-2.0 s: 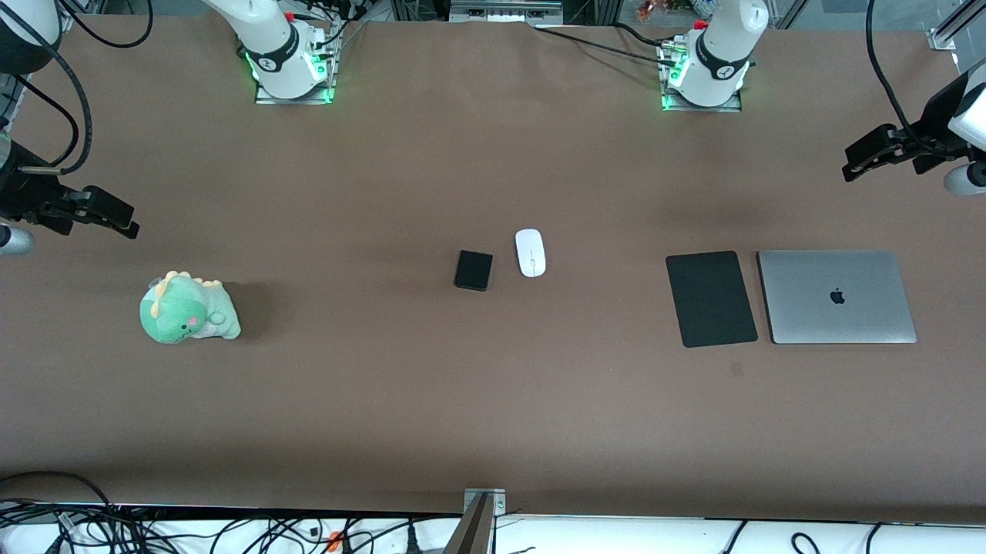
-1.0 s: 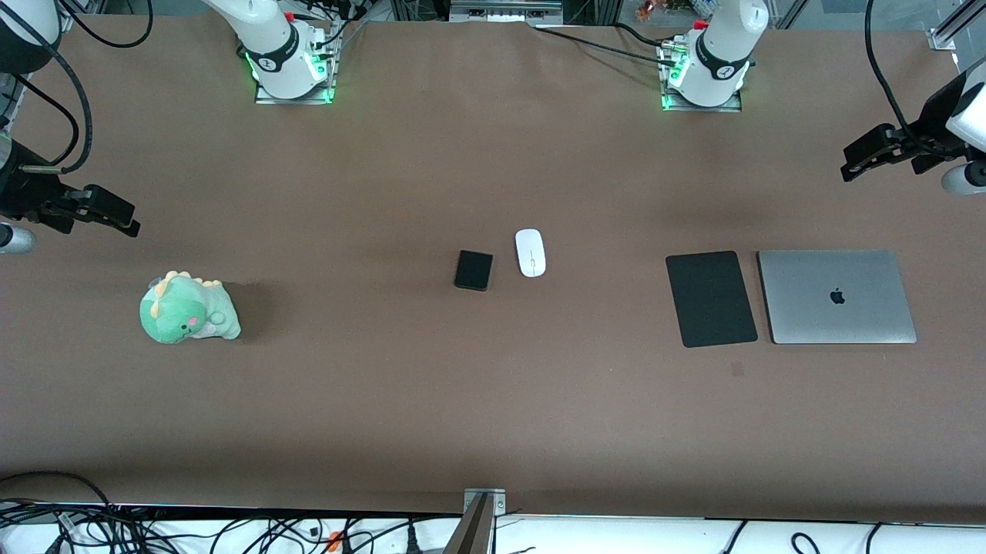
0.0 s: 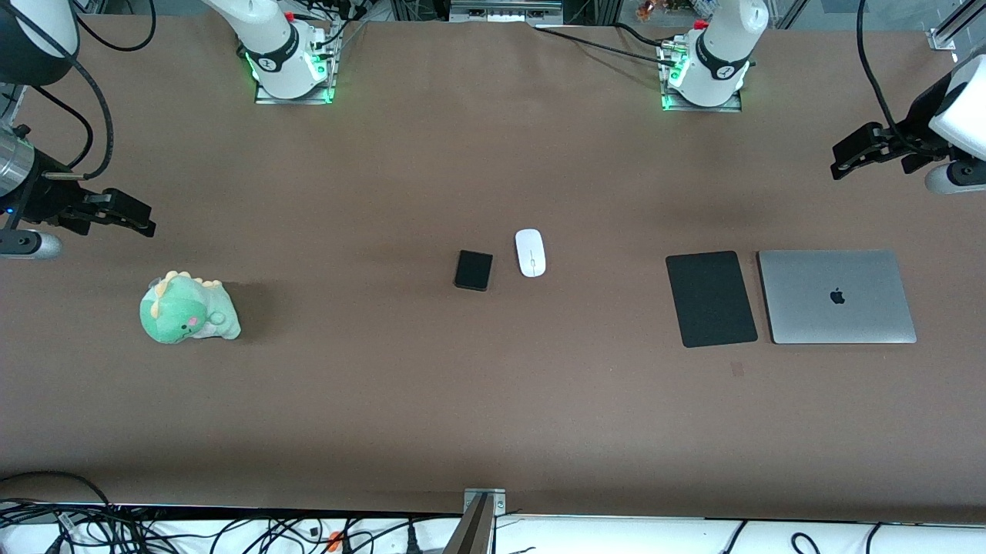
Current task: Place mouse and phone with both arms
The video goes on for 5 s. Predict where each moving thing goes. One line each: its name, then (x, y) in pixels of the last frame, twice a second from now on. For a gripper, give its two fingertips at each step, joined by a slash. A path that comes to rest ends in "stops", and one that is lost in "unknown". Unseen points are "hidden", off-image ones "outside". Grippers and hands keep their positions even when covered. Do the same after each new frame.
robot's left gripper: (837, 173)/(903, 166) (831, 173)/(897, 167) (827, 173)/(892, 168) (807, 183)/(870, 176) (806, 183)/(870, 177) (805, 184)/(869, 177) (802, 185)/(865, 179) (775, 200)/(836, 193) (643, 235)/(696, 228) (545, 240)/(591, 231) (515, 249)/(555, 241)
robot's right gripper: (91, 229)/(150, 231) (95, 229)/(155, 231) (92, 230)/(151, 229) (87, 230)/(147, 229) (96, 234)/(156, 232) (102, 236)/(160, 234) (106, 235)/(164, 232) (108, 231)/(166, 229) stops

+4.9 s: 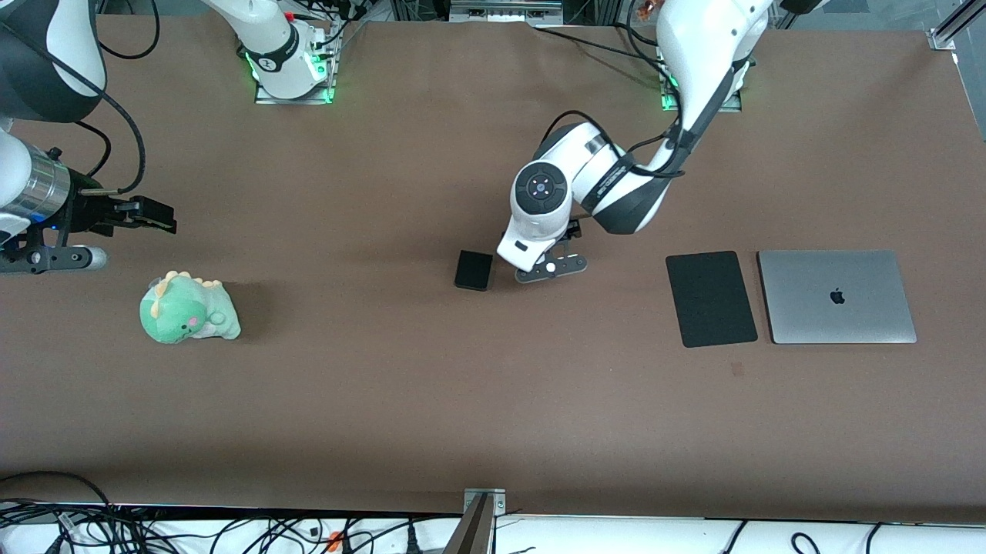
white computer mouse: hidden hidden hidden hidden hidden (664, 279) (682, 282) (699, 287) (709, 291) stops
robot's left gripper: (520, 247)/(562, 238) (516, 251)/(555, 242) (513, 254)/(551, 246) (517, 255)/(541, 250) (552, 269)/(577, 261) (626, 279)/(653, 272) (670, 285)/(697, 280) (693, 290)/(719, 286) (699, 295)/(726, 291) (715, 310)/(758, 304) (785, 299)/(841, 289)
robot's right gripper: (115, 230)/(172, 228) (116, 230)/(173, 228) (118, 228)/(175, 226) (120, 224)/(176, 222) (121, 224)/(177, 221) (135, 226)/(189, 223) (226, 246)/(277, 250) (351, 263)/(397, 272) (429, 261)/(472, 270) (445, 264)/(486, 269) (449, 269)/(488, 273)

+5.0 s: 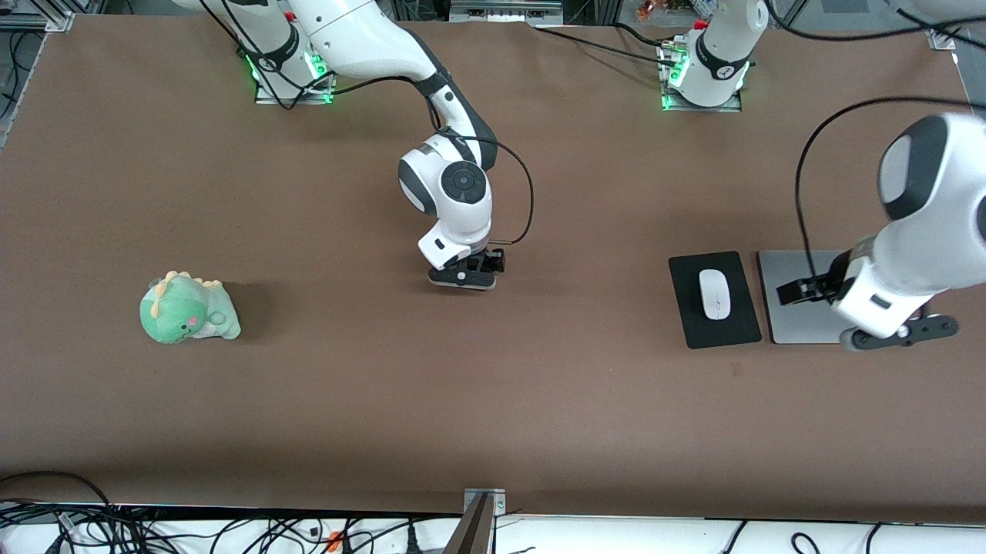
small black folded phone: (473, 271) (473, 271) (472, 273) (450, 284) (376, 302) (297, 311) (288, 313) stops
robot's left gripper: (785, 299)/(841, 289) (849, 241)/(916, 232) (882, 186)/(949, 176) (878, 176)/(946, 166) (873, 175)/(941, 166) (867, 174)/(934, 166) stops
robot's right gripper: (449, 269)/(488, 273) (450, 274)/(489, 278) (454, 276)/(486, 280) (434, 289)/(467, 292) (349, 311)/(385, 309) (270, 322)/(305, 322) (271, 319)/(305, 317) (266, 322)/(302, 320) (262, 318)/(303, 316) (222, 312)/(266, 310) (147, 259)/(197, 257)

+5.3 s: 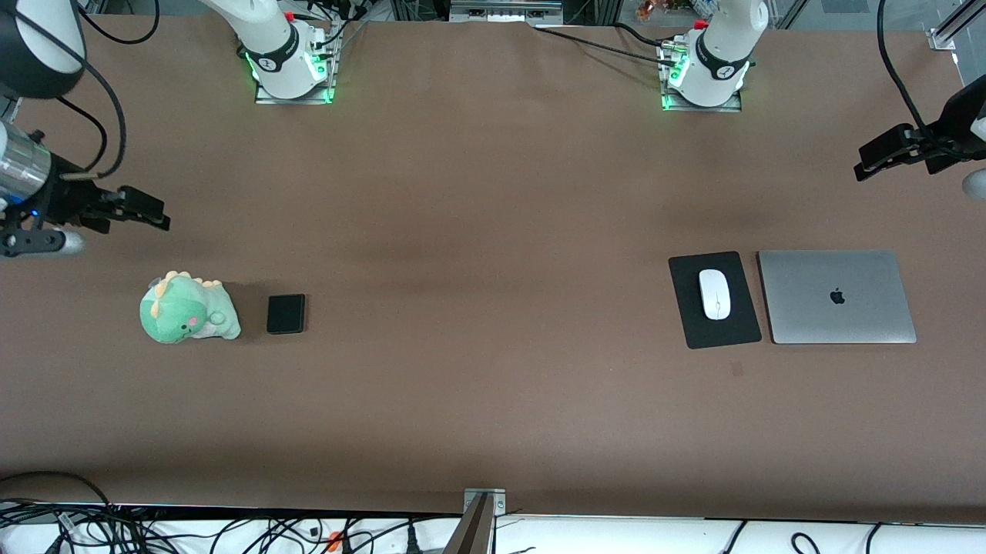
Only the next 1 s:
robot's right gripper: (111, 227)/(165, 225) (92, 203)/(150, 200) (80, 206)/(140, 205)

